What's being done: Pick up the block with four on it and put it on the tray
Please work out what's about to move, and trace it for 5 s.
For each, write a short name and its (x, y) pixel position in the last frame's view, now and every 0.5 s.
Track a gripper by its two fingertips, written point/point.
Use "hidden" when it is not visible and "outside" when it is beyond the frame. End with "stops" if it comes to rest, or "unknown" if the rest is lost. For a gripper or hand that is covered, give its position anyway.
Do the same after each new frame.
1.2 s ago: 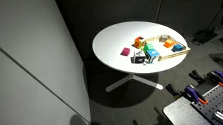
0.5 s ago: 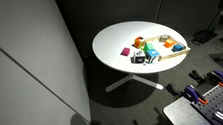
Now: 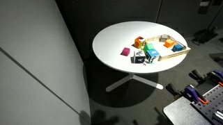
black robot gripper: (201, 14)/(216, 5) (190, 13)/(205, 6) (183, 17)/(199, 11) (182, 20)/(197, 14) (180, 24)/(194, 18) (172, 30)/(186, 25) (163, 36)/(176, 32) (160, 40)/(171, 36) (158, 42)/(169, 39) (157, 45)/(168, 41) (152, 49)/(162, 46)

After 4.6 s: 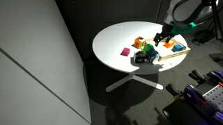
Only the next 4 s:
blue and white block with number four: (152, 56) (152, 56) (152, 56) (152, 57) (151, 55) (156, 48) (164, 44) (165, 47) (165, 49)
black robot gripper: (156, 46)/(167, 42) (151, 50)/(162, 47) (148, 53)/(159, 50) (147, 57)/(157, 53) (147, 56)/(155, 52) (153, 50)/(159, 46) (161, 46)/(167, 42) (162, 42)/(173, 39) (162, 40)/(174, 37)

